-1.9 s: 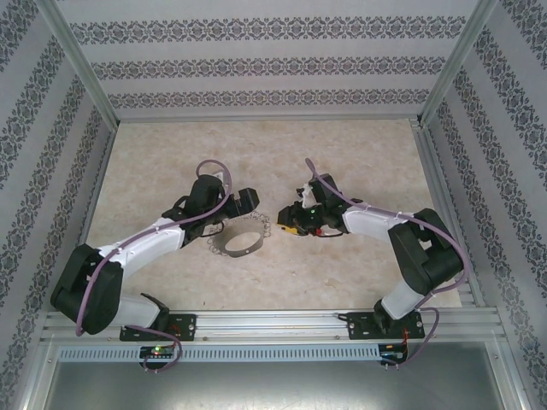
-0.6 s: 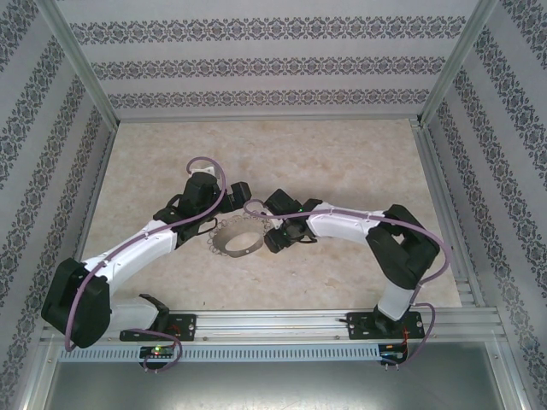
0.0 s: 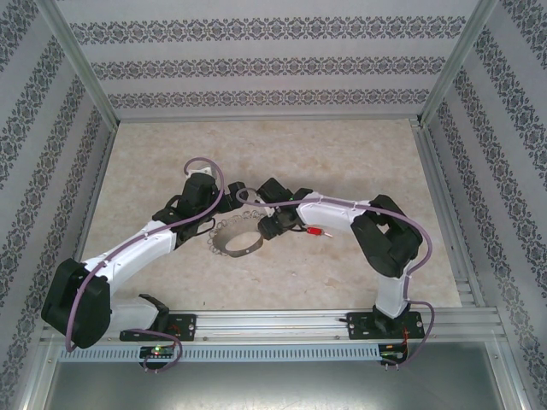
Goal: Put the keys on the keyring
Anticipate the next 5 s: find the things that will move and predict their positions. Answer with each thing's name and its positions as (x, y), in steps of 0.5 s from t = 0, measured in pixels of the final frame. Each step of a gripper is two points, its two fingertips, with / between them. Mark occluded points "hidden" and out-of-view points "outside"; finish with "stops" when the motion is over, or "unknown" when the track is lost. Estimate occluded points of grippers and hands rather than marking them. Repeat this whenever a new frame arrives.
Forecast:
robot's right gripper: (267, 231)/(280, 223) (269, 221)/(281, 217) (263, 229)/(276, 227) (260, 229)/(273, 229) (260, 231)/(273, 232) (250, 222)/(262, 222) (258, 222)/(270, 222) (271, 235)/(281, 233) (267, 237)/(276, 234) (262, 235)/(271, 232) (262, 236)/(271, 233)

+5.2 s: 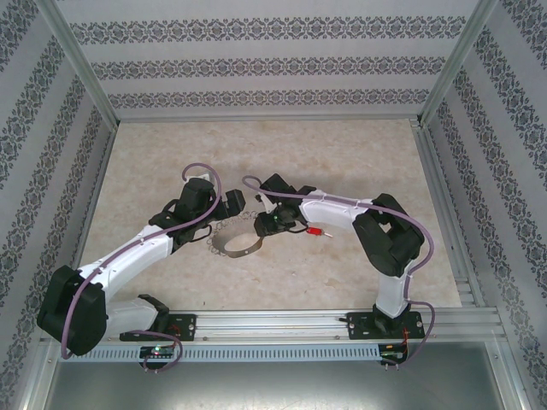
robot's left gripper: (212, 205)/(239, 198) (212, 205)/(239, 198) (212, 205)/(239, 198) (217, 207)/(243, 200) (219, 205)/(244, 197) (218, 205)/(243, 197) (218, 204)/(243, 197) (218, 204)/(243, 197) (218, 204)/(243, 196) (218, 204)/(244, 197) (220, 215)/(245, 208)
robot's right gripper: (260, 231)/(269, 229) (258, 226)/(267, 224) (266, 230)/(275, 228) (267, 235)/(281, 231) (263, 235)/(277, 230) (260, 238)/(273, 233) (258, 237)/(270, 233) (260, 236)/(268, 233) (259, 235)/(265, 233) (257, 234)/(266, 234) (269, 220)/(279, 220)

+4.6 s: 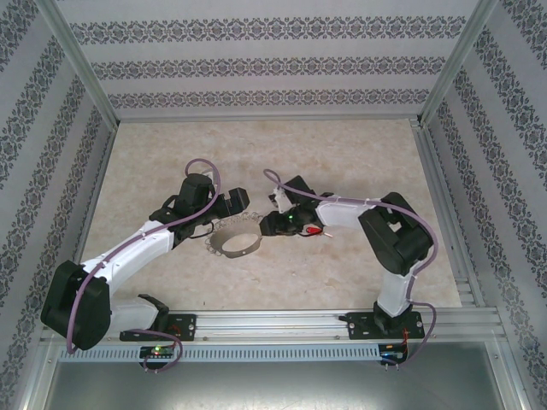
robot's left gripper: (220, 205)/(245, 198) (221, 217)/(246, 211) (220, 218)/(245, 211) (219, 217)/(243, 210) (219, 216)/(244, 209) (219, 216)/(243, 209) (219, 216)/(243, 209) (219, 213)/(244, 205) stops
robot's right gripper: (262, 232)/(271, 232) (271, 222)/(281, 222) (263, 239)/(274, 237) (261, 239)/(273, 238) (259, 238)/(271, 236) (261, 236)/(266, 235) (267, 224)/(274, 224) (264, 228)/(272, 231) (256, 231)/(261, 234) stops

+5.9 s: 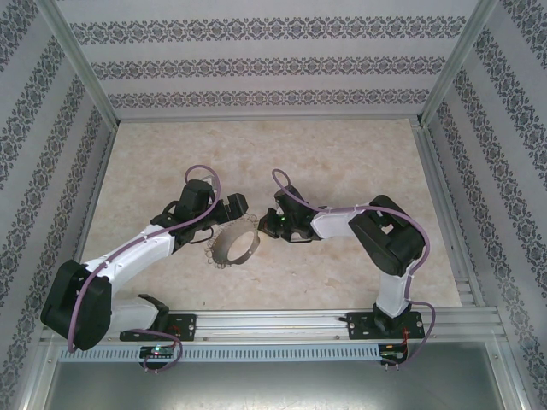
robot's left gripper: (219, 211)/(243, 203) (224, 213)/(248, 206) (244, 229)/(265, 224) (243, 234)/(266, 230) (245, 231)/(267, 226) (246, 228)/(268, 223) (247, 217)/(270, 212) (230, 209)/(253, 203) (221, 201)/(243, 194) stops
robot's right gripper: (260, 228)/(260, 229) (264, 234)/(265, 234) (264, 231)/(265, 231) (268, 234)/(268, 235) (264, 231)/(264, 232) (268, 226)/(270, 232) (276, 220)/(281, 225) (269, 224)/(275, 222) (267, 239)/(273, 233) (266, 235)/(271, 229) (263, 236)/(267, 229)

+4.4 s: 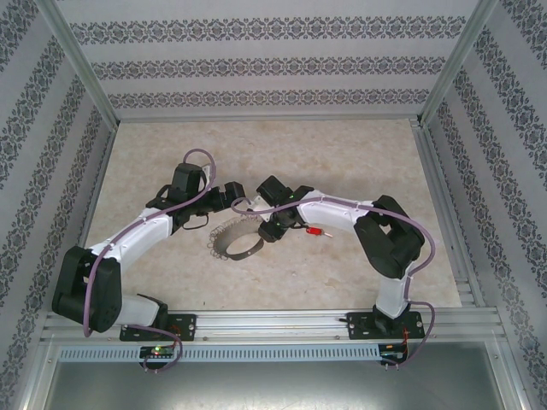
large metal keyring with small rings: (238, 237) (237, 237) (234, 237) (234, 236) (235, 235) (235, 233) (235, 230) (236, 227) (238, 226) (242, 223) (250, 218)
robot's left gripper: (220, 202)/(242, 194) (219, 202)/(241, 194) (218, 203)/(240, 194) (219, 204)/(241, 196) (220, 204)/(242, 196) (226, 209)/(245, 199) (230, 211)/(247, 201) (231, 213)/(248, 203) (237, 209)/(247, 206) (247, 208)/(253, 207) (247, 201)/(252, 201)
robot's right gripper: (266, 235)/(271, 229) (263, 235)/(268, 228) (264, 234)/(266, 231) (264, 233)/(264, 232) (265, 229)/(265, 229) (264, 227)/(265, 226) (263, 219)/(263, 218) (262, 205)/(263, 205) (263, 206)/(263, 205) (263, 206)/(263, 206) (262, 198)/(262, 198)

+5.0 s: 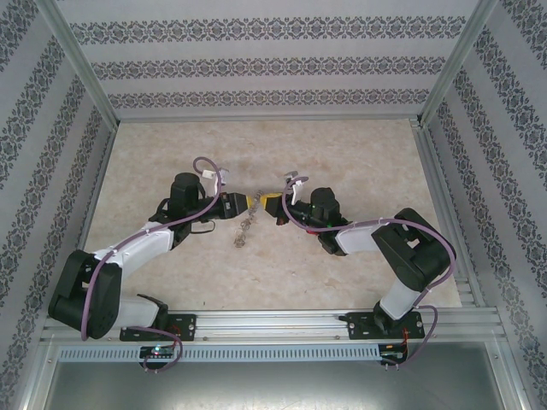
large metal keyring with small rings: (250, 219) (258, 209) (259, 206) (261, 203) (263, 193) (268, 194) (269, 197) (270, 201) (269, 203) (260, 202) (259, 202)
robot's left gripper: (247, 201)/(251, 201) (247, 195)/(252, 195) (243, 188)/(248, 189) (243, 186)/(248, 187) (246, 179)/(249, 182) (255, 173)/(258, 177) (263, 174)/(265, 177) (263, 173)/(264, 174) (261, 181)/(261, 181) (257, 182)/(257, 182) (257, 186)/(257, 186)
robot's right gripper: (262, 198)/(262, 198) (262, 194)/(263, 194) (266, 185)/(266, 185) (268, 180)/(268, 179) (271, 172)/(272, 171) (270, 173)/(270, 172) (269, 173)/(269, 173) (269, 173)/(269, 173) (283, 166)/(287, 160) (310, 193)/(320, 197) (315, 229)/(324, 233)

